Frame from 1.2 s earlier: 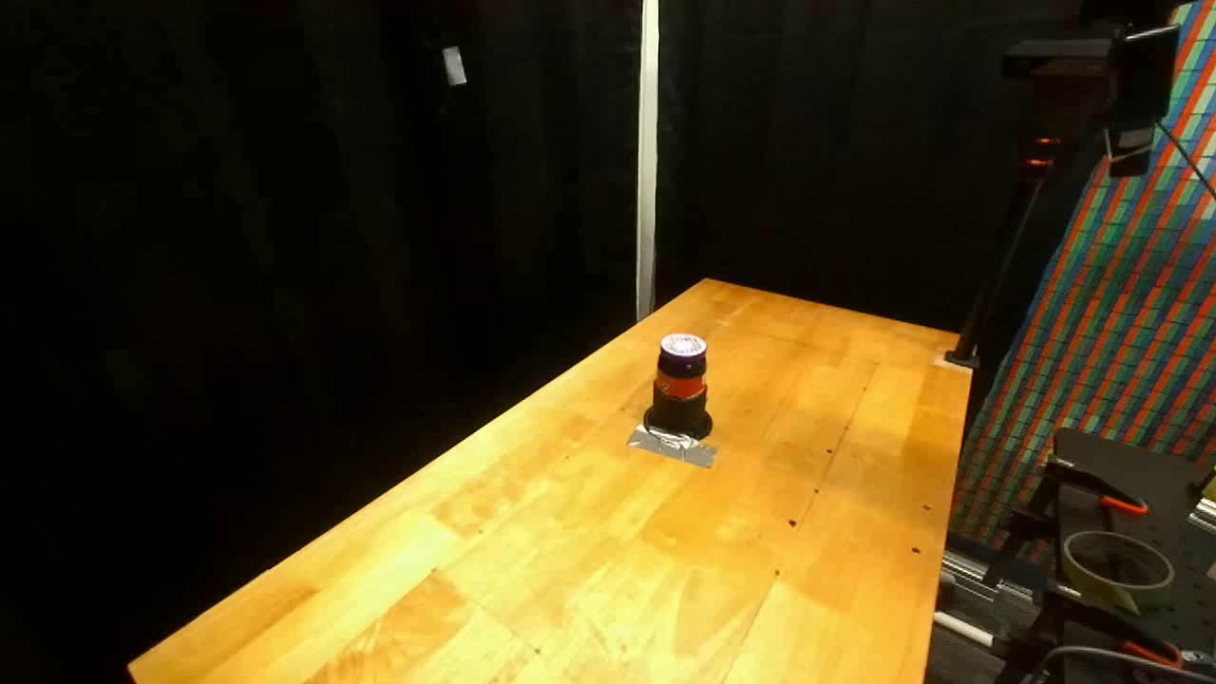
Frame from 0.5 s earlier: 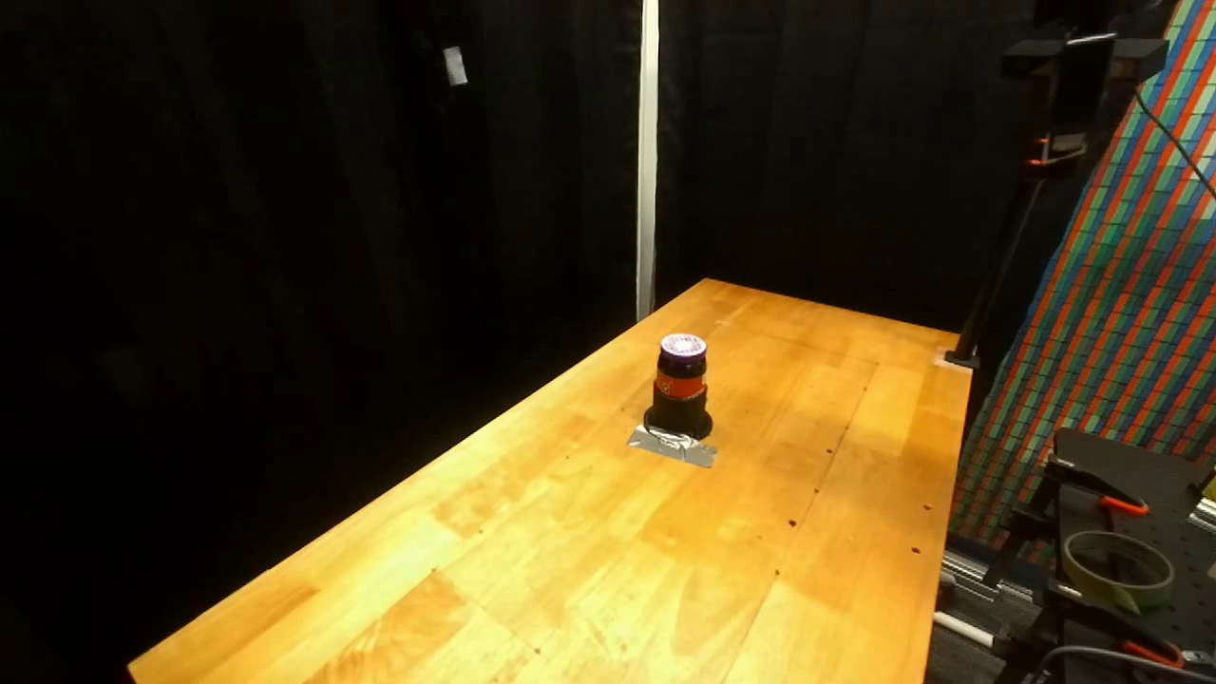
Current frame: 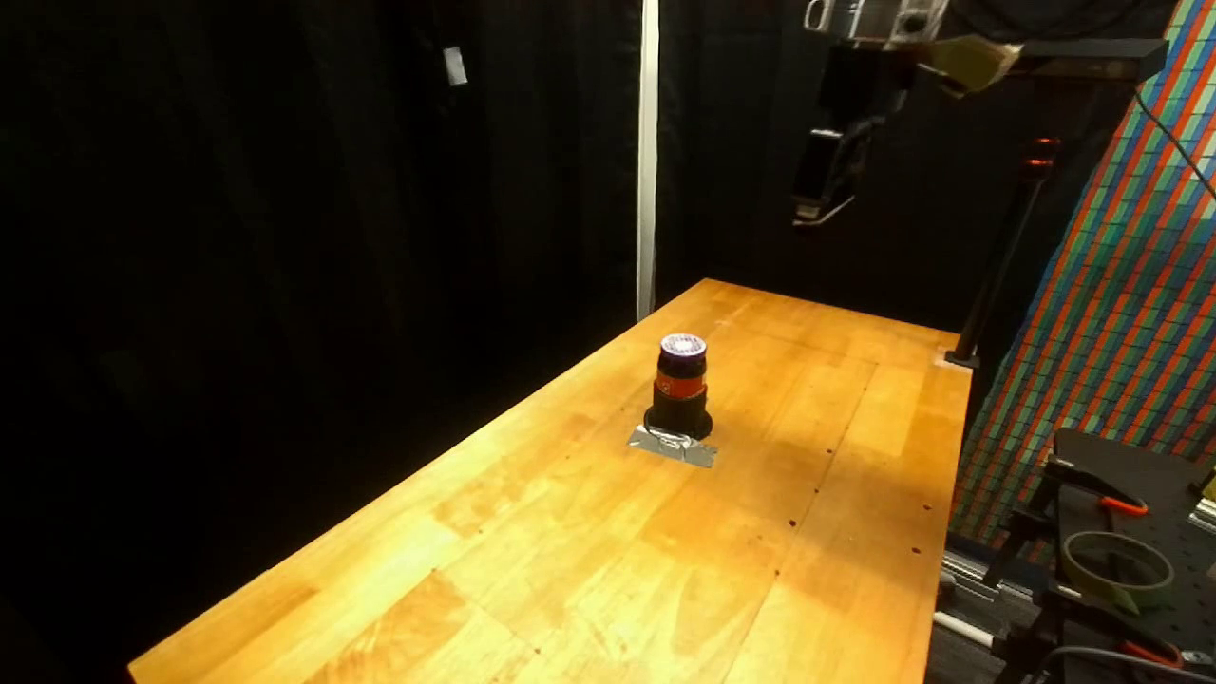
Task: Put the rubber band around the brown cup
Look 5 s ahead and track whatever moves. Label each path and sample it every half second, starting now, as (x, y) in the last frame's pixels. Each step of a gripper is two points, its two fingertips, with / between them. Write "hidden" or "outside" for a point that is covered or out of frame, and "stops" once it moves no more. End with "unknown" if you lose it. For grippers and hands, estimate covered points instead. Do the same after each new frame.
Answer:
rubber band: (825, 211) (727, 261) (685, 304) (677, 328) (676, 344) (676, 358) (693, 363) (703, 374) (701, 373) (696, 370) (691, 367)
gripper: (835, 212)/(807, 235) (738, 260)/(698, 284) (706, 298)/(664, 320) (696, 320)/(653, 342) (695, 331)/(652, 352) (695, 343)/(652, 365) (715, 353)/(674, 377) (736, 371)/(705, 391) (725, 393)/(715, 399) (716, 391)/(713, 394) (716, 369)/(713, 371)

